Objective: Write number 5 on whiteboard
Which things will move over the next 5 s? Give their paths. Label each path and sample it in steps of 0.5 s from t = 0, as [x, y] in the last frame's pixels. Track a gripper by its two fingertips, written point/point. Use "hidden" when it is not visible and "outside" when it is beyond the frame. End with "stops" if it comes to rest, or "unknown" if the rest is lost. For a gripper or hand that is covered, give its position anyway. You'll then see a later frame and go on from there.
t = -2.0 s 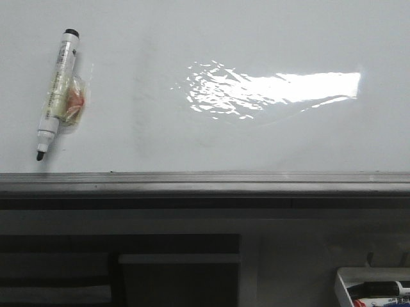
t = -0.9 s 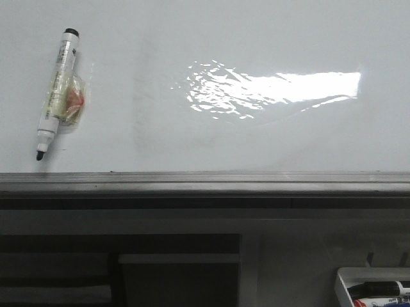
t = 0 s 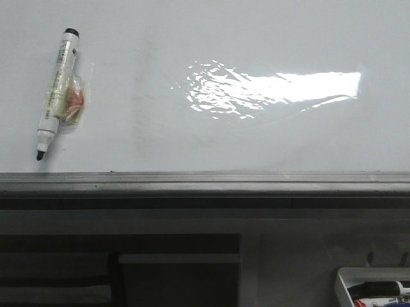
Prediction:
white marker with taped red magnet: [58, 94] [58, 94] [58, 94] [58, 94] [58, 94] [58, 94] [58, 94] [58, 94] [79, 82] [105, 68] [121, 63]
left gripper: outside outside outside outside outside outside outside [86, 129]/[54, 112] [89, 121]/[65, 100] [93, 113]/[78, 86] [101, 113]/[89, 82]

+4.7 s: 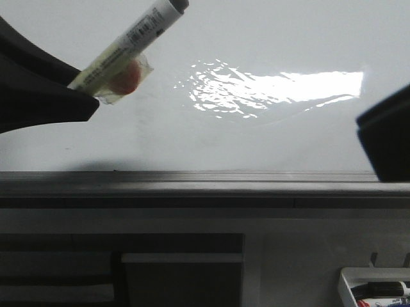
white marker with taped red magnet: [115, 62] [125, 64] [135, 67] [133, 45] [131, 43] [134, 41] [144, 27] [155, 13] [174, 8] [199, 41] [185, 59]
left gripper: [95, 109]/[83, 80] [105, 115]/[92, 83] [115, 122]/[101, 86] [121, 102]/[105, 62] [121, 101]/[104, 61] [120, 100]/[104, 61] outside outside outside outside outside
right gripper: [358, 121]/[369, 157] outside outside outside [194, 0]/[218, 3] [186, 0]/[207, 2] outside outside outside [221, 19]/[245, 28] [199, 24]/[224, 32]

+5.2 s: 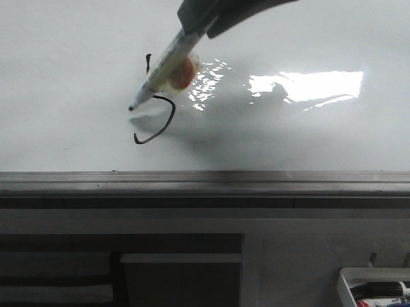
white marker with taped red magnet: [170, 62] [172, 32] [181, 25] [201, 22] [191, 14] [167, 25] [155, 39] [150, 37] [132, 43] [92, 66] [70, 79]
left gripper: outside outside outside outside [42, 27]/[13, 3] [108, 59]/[80, 25] [157, 93]/[127, 57] [159, 99]/[128, 67] [145, 101]/[116, 77] [109, 112]/[87, 107] [90, 117]/[71, 124]
right gripper: [184, 27]/[209, 35] [189, 5]/[212, 6] [199, 0]/[222, 0] outside outside outside outside outside [178, 0]/[229, 6] outside outside

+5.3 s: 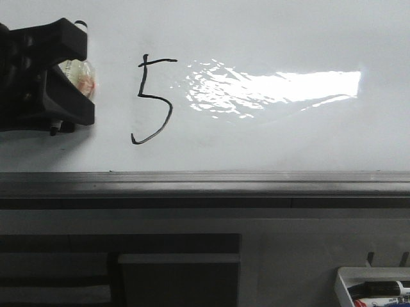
left gripper: [94, 114]/[74, 122] [108, 102]/[68, 118] [97, 105]/[47, 125] outside outside outside outside outside outside outside outside

